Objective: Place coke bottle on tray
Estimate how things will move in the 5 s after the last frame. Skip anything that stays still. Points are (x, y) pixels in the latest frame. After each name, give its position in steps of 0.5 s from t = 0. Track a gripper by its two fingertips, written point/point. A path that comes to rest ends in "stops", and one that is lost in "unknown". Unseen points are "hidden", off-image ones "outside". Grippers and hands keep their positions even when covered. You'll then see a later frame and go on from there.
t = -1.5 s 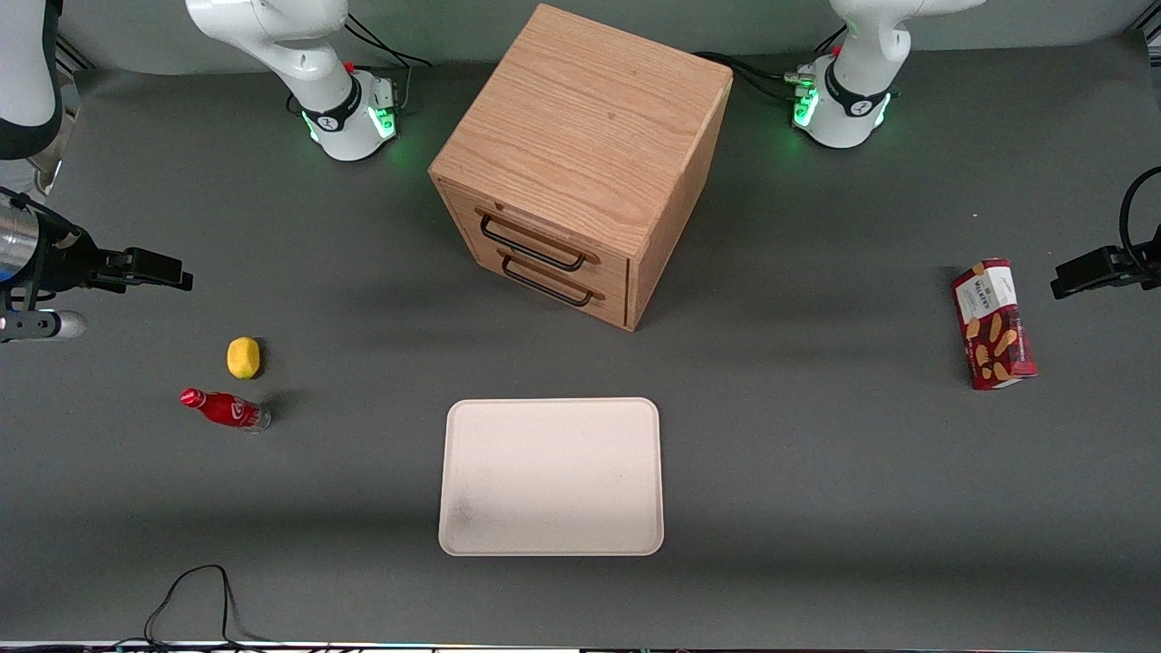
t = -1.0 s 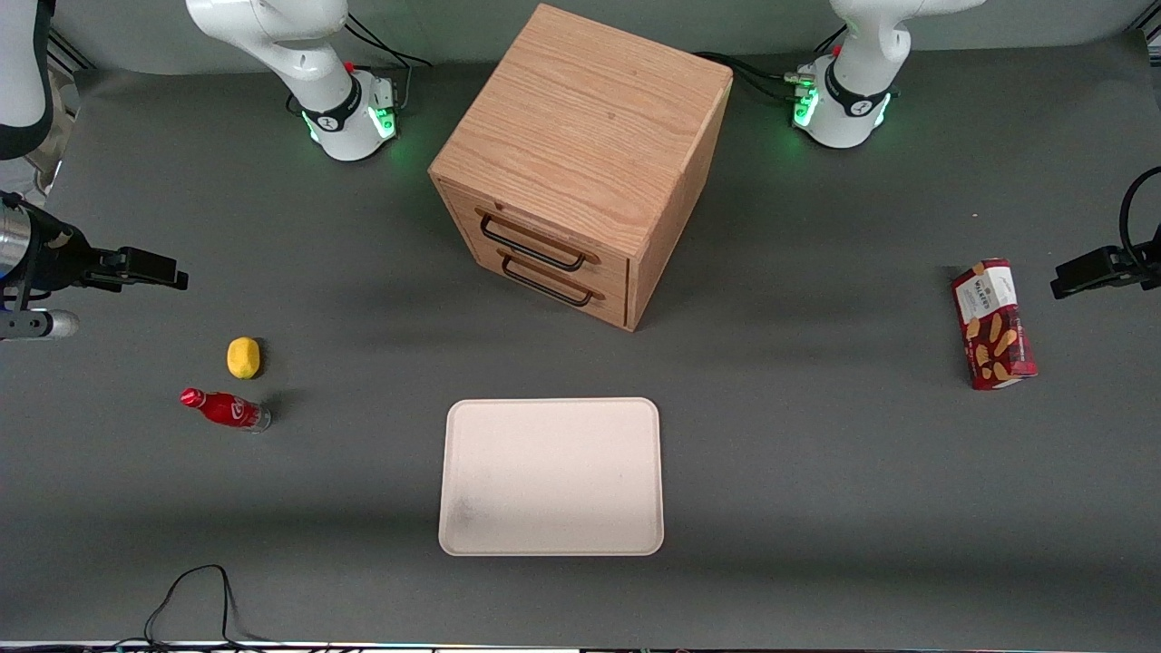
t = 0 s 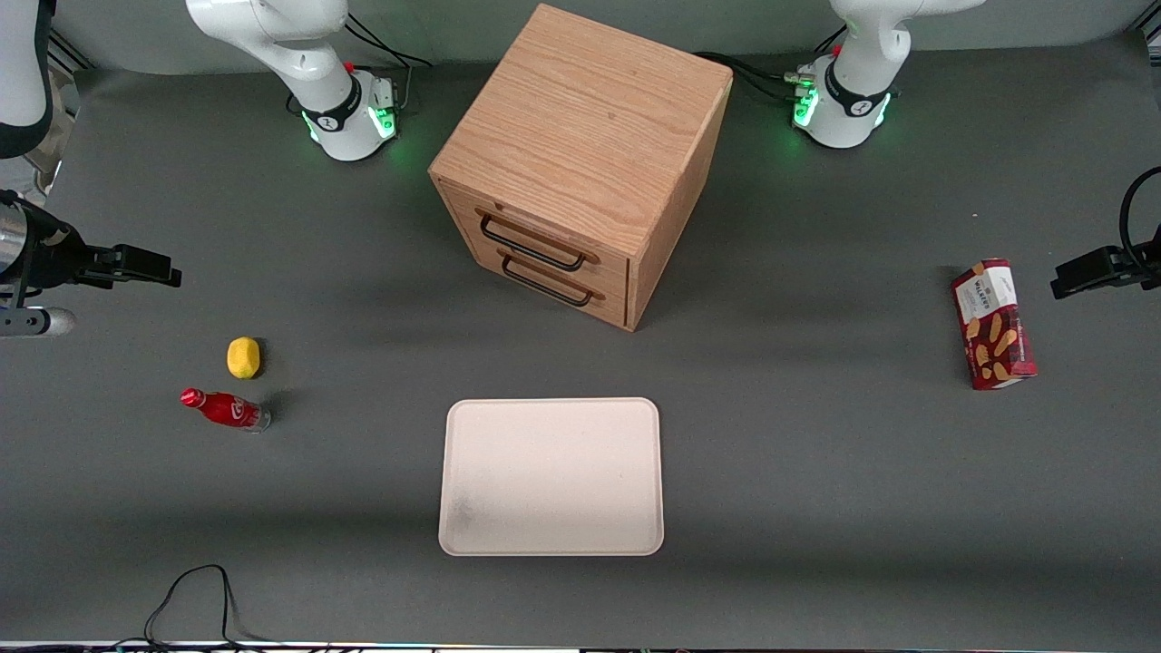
red coke bottle: (227, 410) (227, 410) (227, 410) (227, 410) (227, 410) (227, 410) (227, 410) (227, 410) (227, 410) (226, 404) (201, 388)
gripper: (116, 282)/(178, 280) (61, 283)/(127, 274) (33, 311)/(100, 302) (57, 366)/(123, 357) (97, 387)/(158, 378) (139, 391)/(195, 383) (165, 396)/(219, 388) (175, 401)/(225, 393) (196, 401)/(214, 398) (197, 398)/(215, 395) (160, 379)/(180, 376)

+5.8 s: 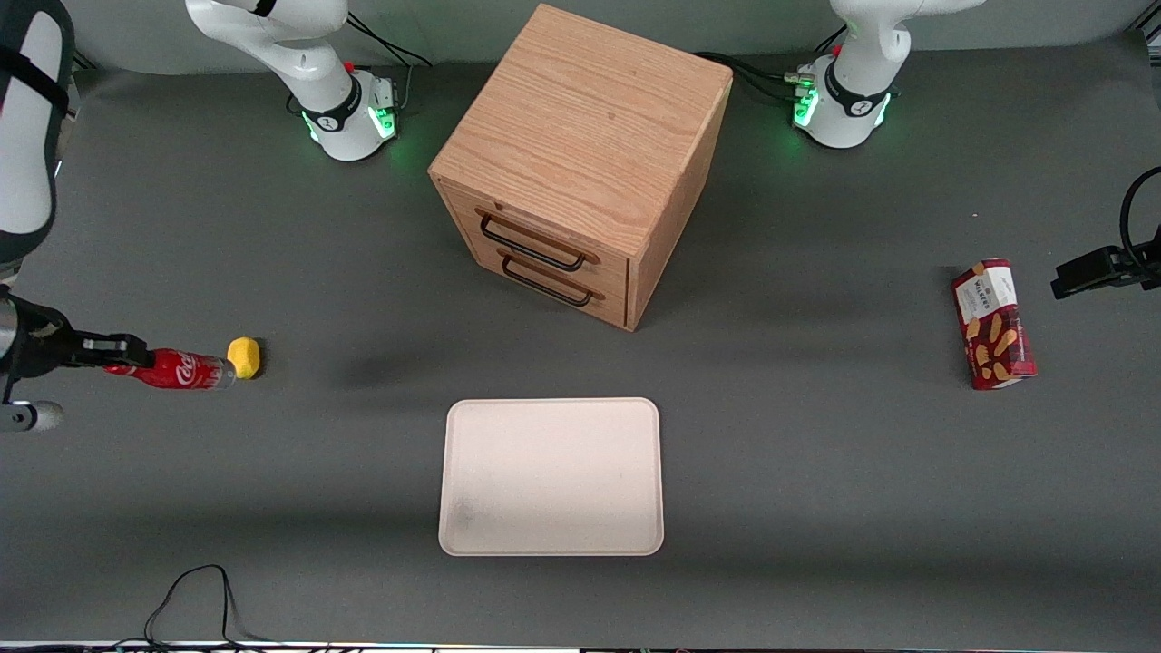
red coke bottle: (174, 370) (257, 420) (340, 470) (413, 512) (431, 516) (444, 518) stops
gripper: (132, 362)/(155, 362) (246, 430)/(266, 433) (344, 478)/(362, 483) (390, 499)/(407, 506) (415, 502)/(431, 510) (424, 499)/(441, 505) (421, 496)/(447, 507) (408, 488)/(457, 508) (404, 486)/(454, 505) (375, 451)/(429, 470) (267, 378)/(326, 384)

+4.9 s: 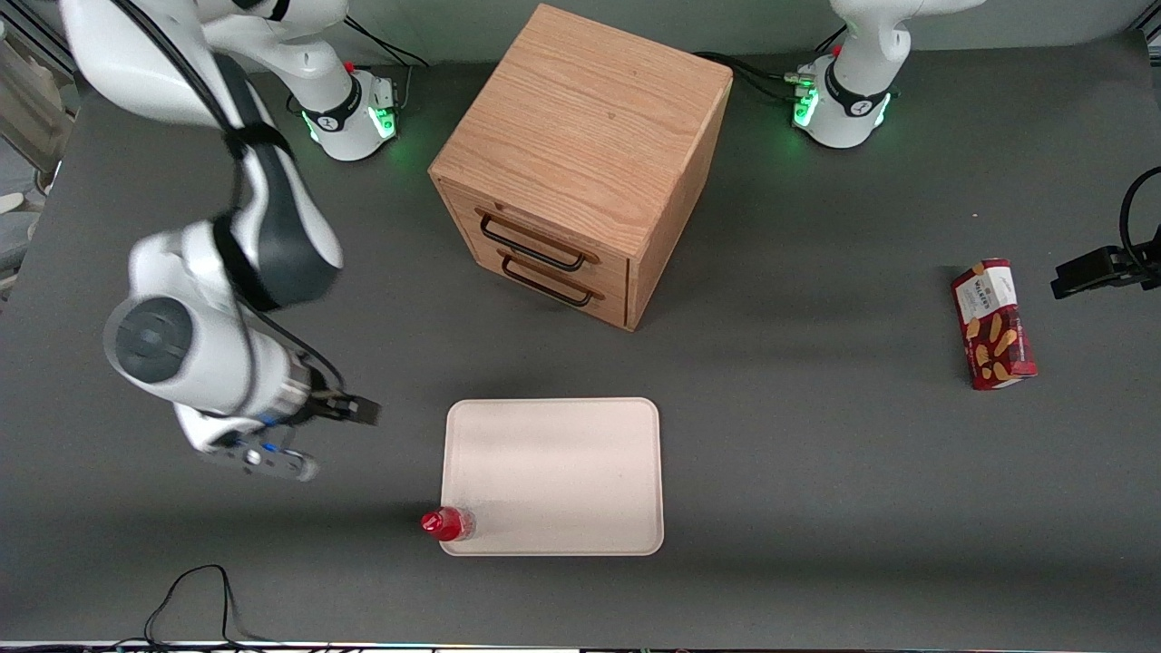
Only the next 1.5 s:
gripper: (306, 403)/(364, 414) (201, 318)/(261, 316) (153, 274)/(217, 270) (126, 259)/(191, 253)

